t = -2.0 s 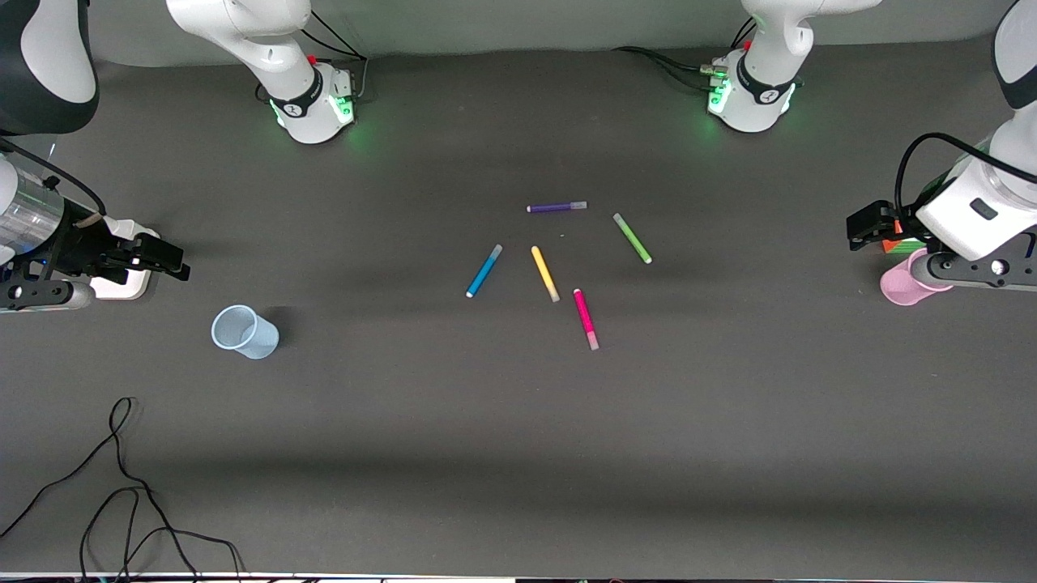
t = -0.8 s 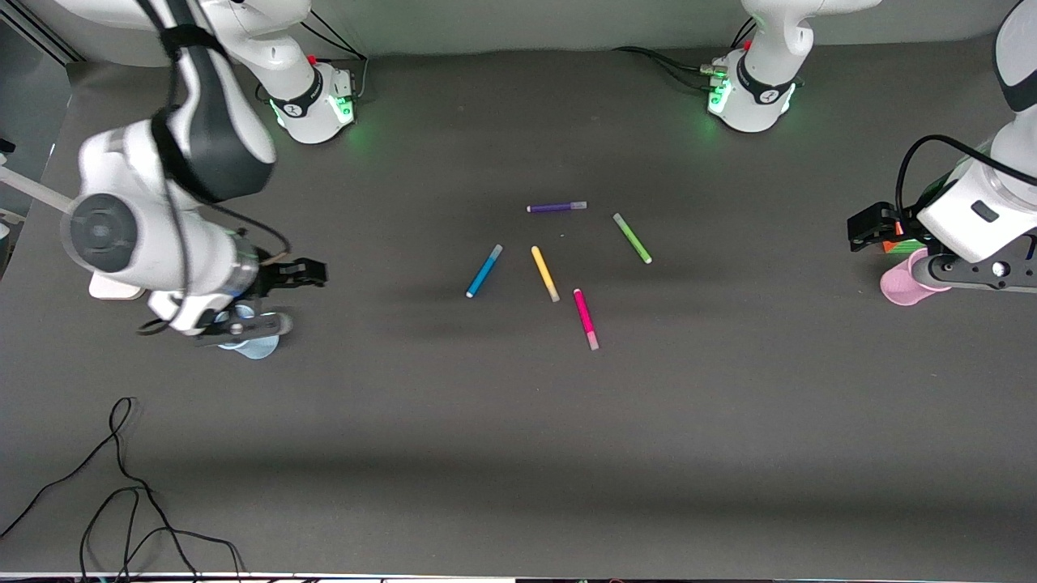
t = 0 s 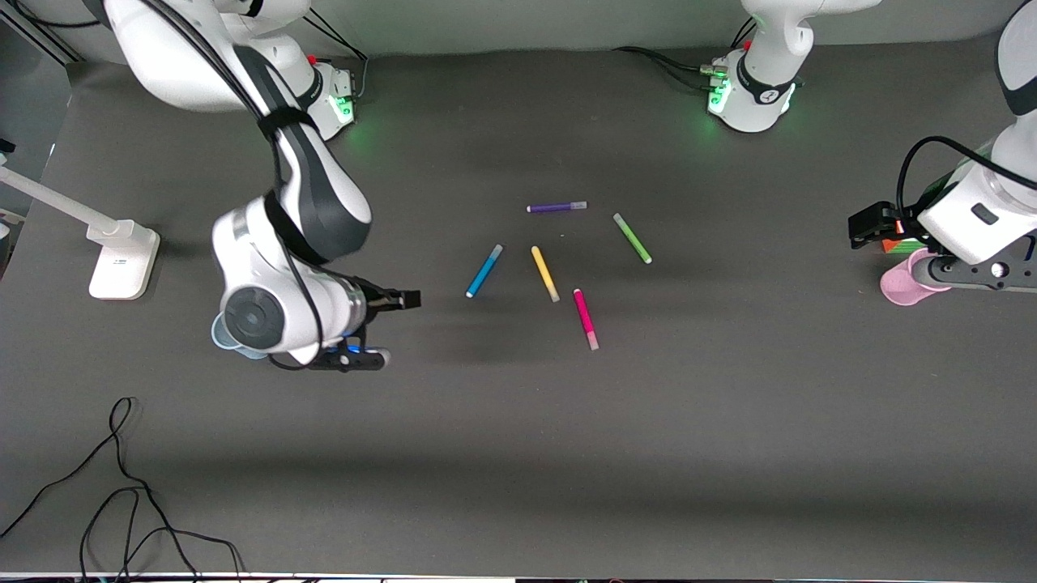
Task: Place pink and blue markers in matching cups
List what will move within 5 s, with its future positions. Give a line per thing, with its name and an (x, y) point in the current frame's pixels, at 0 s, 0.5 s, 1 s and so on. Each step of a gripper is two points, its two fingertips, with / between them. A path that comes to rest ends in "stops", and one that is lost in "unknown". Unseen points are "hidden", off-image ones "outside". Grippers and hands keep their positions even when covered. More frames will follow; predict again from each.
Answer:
blue marker: (484, 270) (484, 270) (484, 270) (484, 270) (484, 270) (484, 270) (484, 270) (478, 266) (437, 268) (378, 275) (308, 283)
pink marker: (585, 319) (585, 319) (585, 319) (585, 319) (585, 319) (585, 319) (585, 319) (585, 319) (586, 319) (596, 321) (614, 327)
robot's left gripper: (857, 243)/(928, 246) (831, 238)/(896, 243) (744, 266)/(800, 267) (666, 291)/(714, 282) (610, 319)/(652, 305) (591, 322)/(628, 302) (592, 329)/(627, 309) (576, 317)/(615, 305) (581, 313)/(607, 308) (590, 313)/(597, 312) (604, 319)/(612, 318)
robot's right gripper: (364, 297)/(411, 296) (405, 294)/(449, 300) (428, 286)/(470, 295) (440, 286)/(480, 295) (444, 290)/(480, 300) (450, 287)/(484, 298) (462, 284)/(478, 290) (466, 284)/(473, 286) (419, 290)/(426, 292) (370, 291)/(379, 292) (290, 304)/(300, 303)

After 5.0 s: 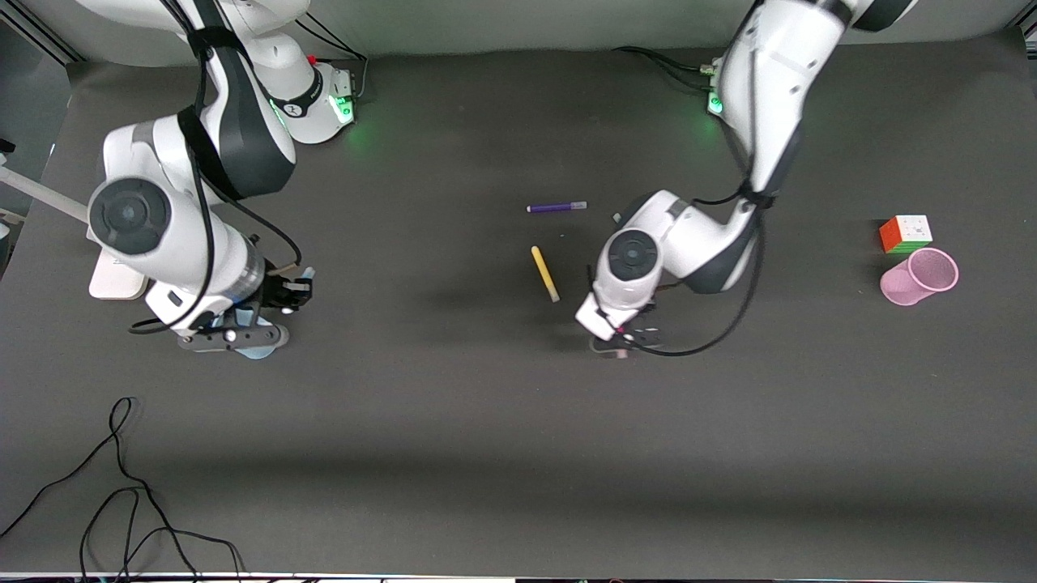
blue marker: (301, 283) (236, 298) (211, 321) (211, 329) (219, 329) (224, 326) (233, 337) stops
pink marker: (616, 327) (699, 316) (777, 301) (832, 314) (890, 283) (917, 257) (932, 253) (932, 261) (934, 267) (919, 272) (919, 277)
robot's left gripper: (611, 319)/(619, 318) (696, 298)/(706, 298) (776, 283)/(787, 287) (839, 299)/(848, 305) (892, 274)/(900, 282) (920, 256)/(925, 265) (926, 253)/(930, 261) (922, 263)/(927, 271) (932, 267)/(937, 275) (931, 255)/(950, 287) (968, 256)/(1001, 301)
robot's right gripper: (285, 305)/(296, 304) (219, 310)/(229, 308) (197, 329)/(207, 326) (196, 335)/(206, 332) (207, 333)/(217, 331) (211, 331)/(222, 328) (191, 332)/(237, 320) (185, 329)/(235, 314) (160, 312)/(216, 292) (130, 272)/(190, 254) (131, 262)/(192, 244)

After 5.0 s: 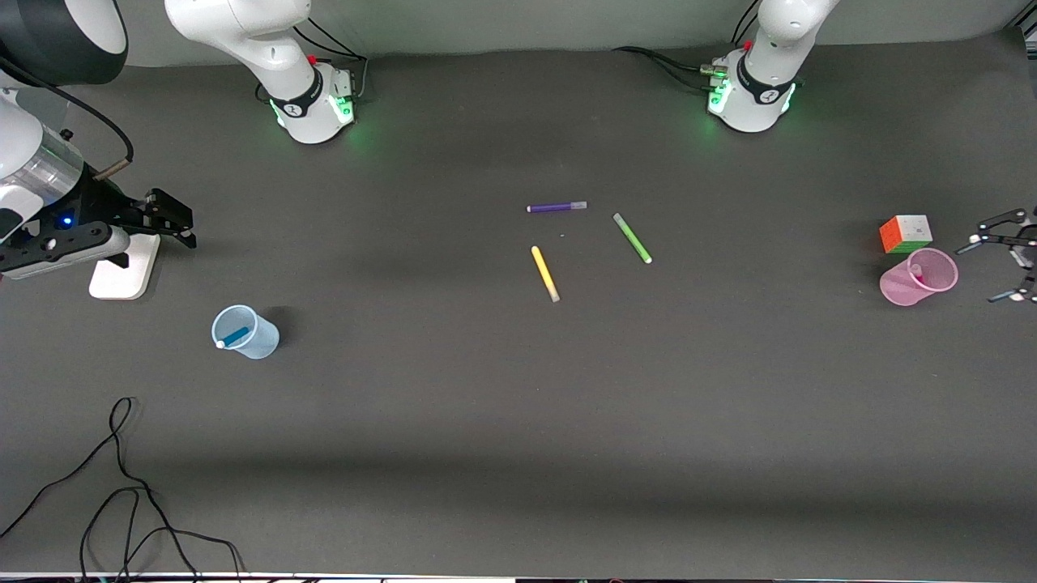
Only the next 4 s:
robot's left gripper: (966, 256)/(998, 301) (954, 236)/(1004, 280) (849, 224)/(915, 245) (811, 217)/(879, 226) (809, 217)/(877, 227) (827, 220)/(896, 230) (825, 221)/(893, 231) (826, 223)/(894, 234) (833, 223)/(901, 236)
robot's right gripper: (131, 262)/(192, 245) (133, 247)/(194, 234) (128, 242)/(189, 230) (139, 244)/(199, 231) (131, 241)/(193, 228) stops

